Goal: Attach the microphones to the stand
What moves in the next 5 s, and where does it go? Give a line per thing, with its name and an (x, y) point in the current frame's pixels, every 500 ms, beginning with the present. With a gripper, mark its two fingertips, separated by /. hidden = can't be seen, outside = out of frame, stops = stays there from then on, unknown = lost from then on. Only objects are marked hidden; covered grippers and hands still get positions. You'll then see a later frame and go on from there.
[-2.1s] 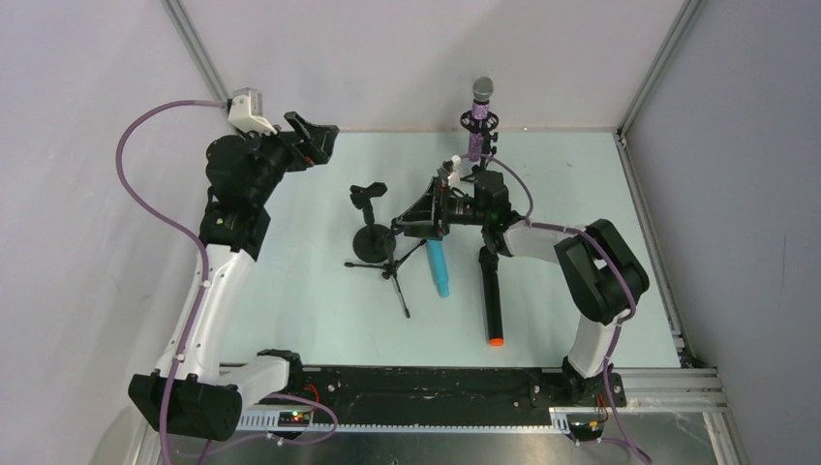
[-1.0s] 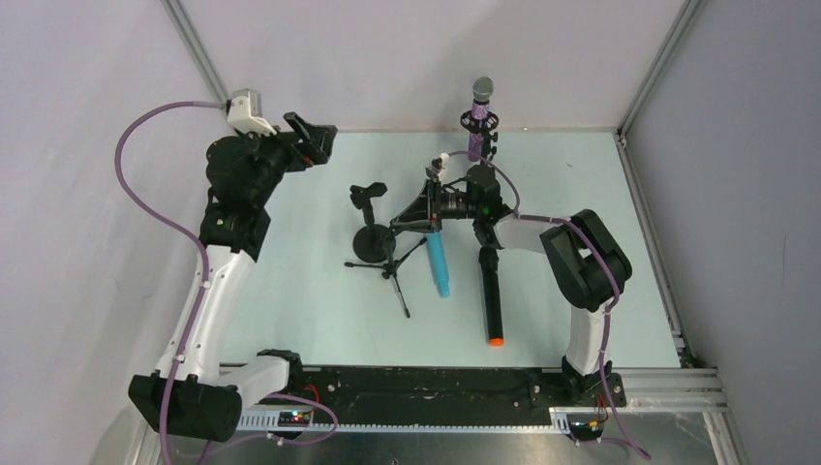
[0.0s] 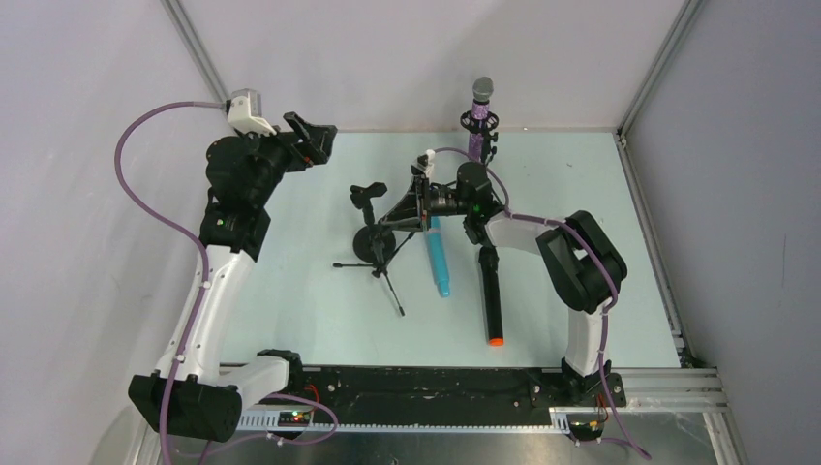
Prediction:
black tripod microphone stand: (380, 263) (382, 253) (404, 237) (397, 245) (377, 266) (375, 270) (372, 274) stops
robot's right gripper: (382, 221)/(382, 225) (389, 208)/(389, 212) (409, 194)/(409, 197) (400, 203)/(401, 206) (378, 226)/(379, 229) (372, 237)/(373, 241) (378, 230)/(383, 245) (390, 221)/(395, 241) (409, 208)/(416, 229) (432, 210)/(449, 226) (431, 208)/(459, 214)

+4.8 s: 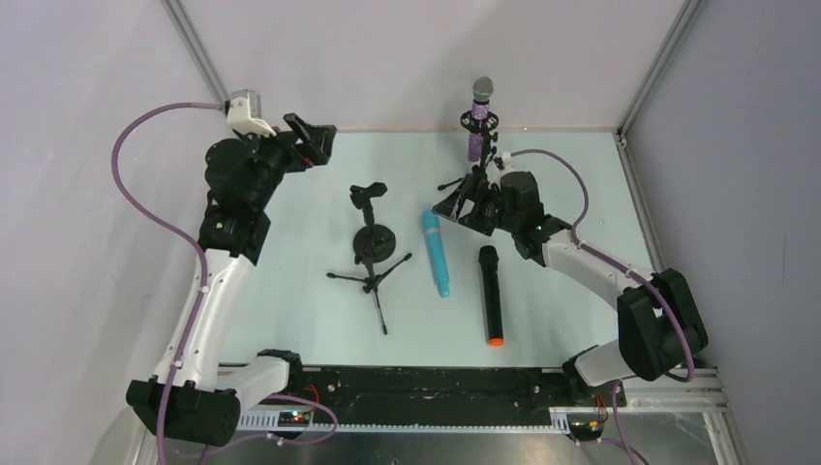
blue microphone: (436, 253) (436, 253) (436, 253) (436, 253) (444, 256) (448, 259) (448, 259) (445, 235) (446, 205) (455, 184) (461, 180)
robot's right gripper: (434, 209)/(458, 220) (422, 219)/(454, 216) (421, 242)/(451, 234) (432, 264)/(447, 258) (445, 270)/(459, 263) (436, 262)/(461, 250) (443, 260)/(454, 255) (442, 252)/(453, 248) (434, 211)/(446, 206) (444, 194)/(455, 188) (448, 186)/(458, 176)

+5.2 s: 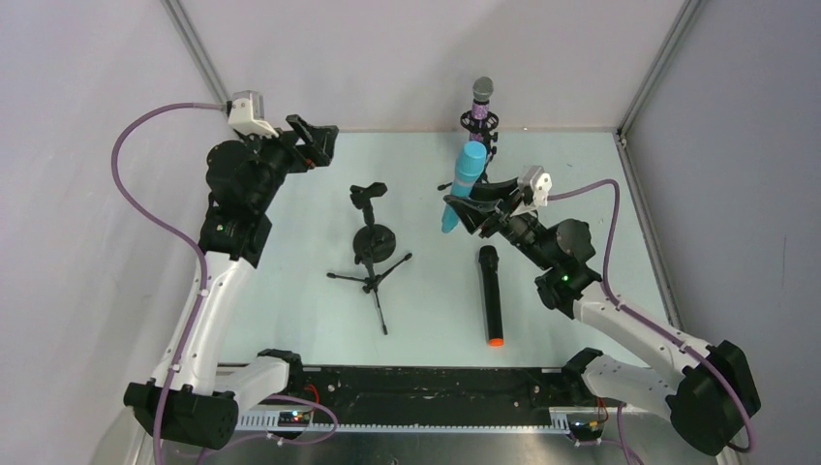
blue microphone: (463, 184) (450, 187) (444, 189) (436, 193) (414, 199) (405, 190) (393, 189) (387, 193) (384, 196) (380, 199) (377, 200)
robot's left gripper: (300, 131)/(335, 127) (300, 131)/(335, 127) (301, 131)/(336, 127) (294, 135)/(331, 131) (283, 138)/(323, 133) (280, 137)/(321, 133) stops
robot's right gripper: (447, 193)/(456, 183) (435, 198)/(443, 185) (429, 198)/(436, 185) (420, 204)/(426, 192) (402, 211)/(407, 197) (390, 201)/(396, 186) (381, 201)/(387, 187) (376, 206)/(382, 193) (375, 208)/(381, 195) (371, 215)/(376, 201) (368, 214)/(374, 201)

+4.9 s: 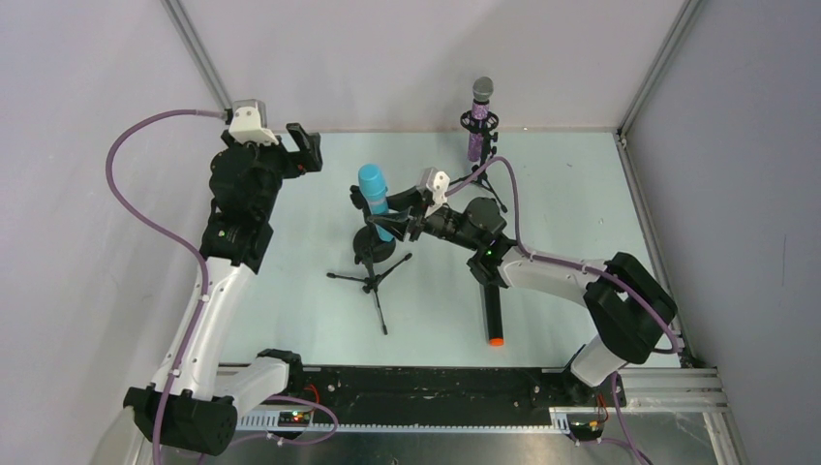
robot's right gripper: (369, 215)/(374, 202) (369, 214)/(374, 201) (371, 215)/(376, 202) (371, 216)/(377, 203) (372, 218)/(377, 205) (376, 218)/(381, 206) (378, 224)/(382, 211) (374, 223)/(379, 209) (373, 222)/(379, 208) (370, 246)/(382, 211) (390, 249)/(403, 211)

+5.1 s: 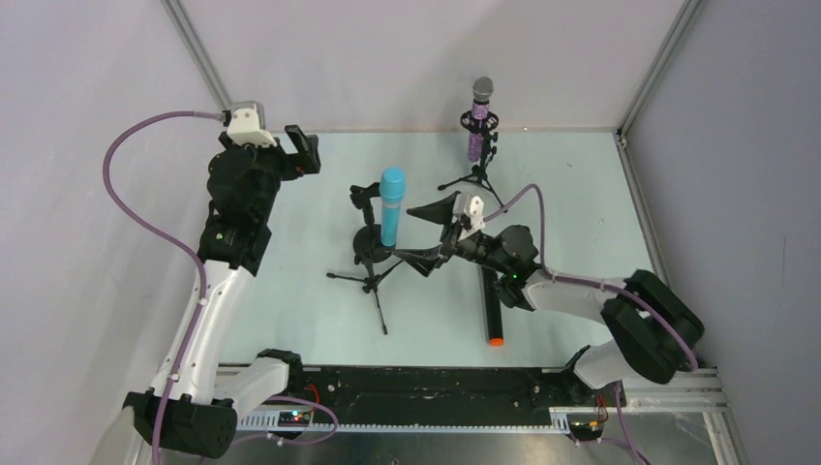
black tripod microphone stand: (371, 276) (371, 276) (371, 276) (371, 276) (371, 276) (371, 276) (371, 276) (370, 276) (370, 274) (379, 276) (397, 271)
blue microphone: (391, 204) (391, 204) (391, 204) (391, 204) (391, 204) (391, 204) (391, 204) (391, 203) (389, 199) (397, 198) (409, 189)
robot's left gripper: (273, 139)/(315, 136) (282, 164)/(321, 161) (293, 220)/(331, 220) (307, 235)/(342, 244) (343, 241)/(369, 265) (353, 236)/(377, 260) (359, 240)/(381, 259) (367, 246)/(380, 257) (368, 247)/(378, 255) (377, 244)/(387, 253) (393, 239)/(403, 249)
robot's right gripper: (393, 248)/(406, 210) (424, 244)/(445, 211) (430, 253)/(452, 223) (432, 251)/(454, 224) (434, 248)/(457, 225) (436, 245)/(460, 224) (438, 243)/(461, 223) (439, 242)/(462, 223) (437, 245)/(460, 225) (415, 270)/(430, 239) (395, 274)/(405, 243)

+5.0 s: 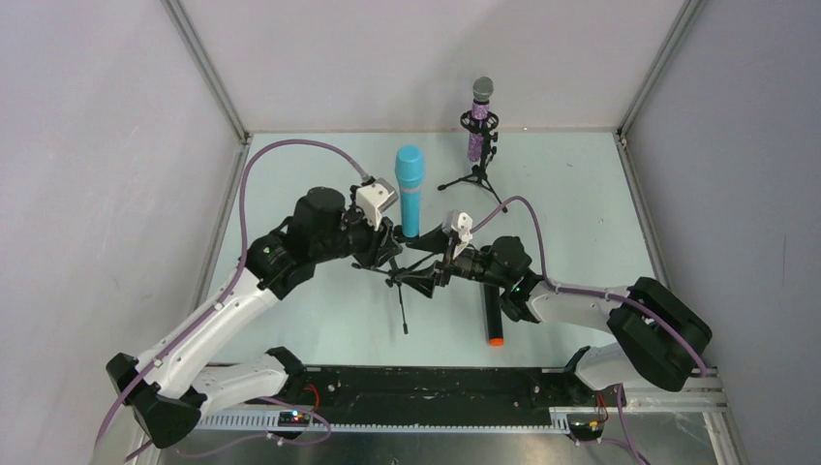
black tripod microphone stand: (396, 271) (403, 274) (400, 276) (399, 277) (397, 277) (397, 275) (396, 274) (400, 271) (396, 273) (380, 270) (361, 264)
blue microphone: (409, 189) (418, 188) (422, 187) (423, 186) (416, 185) (405, 178) (394, 171) (393, 172) (398, 178) (384, 173) (359, 164)
robot's left gripper: (393, 239)/(402, 248) (400, 239)/(410, 249) (401, 237)/(411, 247) (399, 237)/(409, 247) (395, 233)/(404, 245) (391, 226)/(400, 238) (381, 219)/(391, 231) (382, 217)/(392, 229) (383, 223)/(393, 235) (368, 218)/(380, 227) (345, 213)/(358, 220)
robot's right gripper: (396, 274)/(406, 243) (391, 274)/(396, 252) (391, 268)/(391, 264) (390, 266)/(391, 263) (389, 273)/(390, 269) (390, 272)/(391, 269) (390, 272)/(390, 268) (394, 273)/(402, 248) (401, 269)/(412, 232) (405, 270)/(418, 235) (407, 269)/(421, 235)

